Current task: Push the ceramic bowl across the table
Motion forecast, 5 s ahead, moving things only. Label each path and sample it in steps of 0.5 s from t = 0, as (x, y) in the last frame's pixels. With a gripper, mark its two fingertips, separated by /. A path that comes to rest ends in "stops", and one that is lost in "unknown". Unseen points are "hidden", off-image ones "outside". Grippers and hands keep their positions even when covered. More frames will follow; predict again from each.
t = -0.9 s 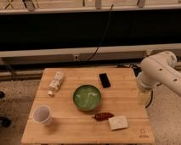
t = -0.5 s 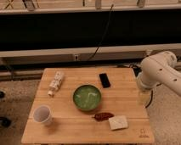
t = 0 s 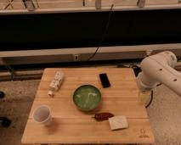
robot's right gripper: (140, 104)/(134, 83) (139, 104)/(134, 84) (130, 105)/(125, 85) (127, 107)/(121, 87) (125, 107)/(119, 88) (124, 106)/(117, 88) (122, 106)/(115, 88) (121, 106)/(114, 88) (119, 104)/(113, 89) (115, 100)/(112, 92) (111, 96)/(111, 95)

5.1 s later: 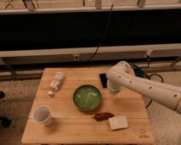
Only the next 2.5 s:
green ceramic bowl: (87, 98) (87, 98) (87, 98) (82, 98) (78, 100) (76, 100)
robot's right gripper: (110, 96)/(110, 95) (106, 96)/(106, 95) (102, 96)/(102, 95) (98, 96)/(97, 94) (95, 96)/(94, 95) (92, 96)/(91, 95)

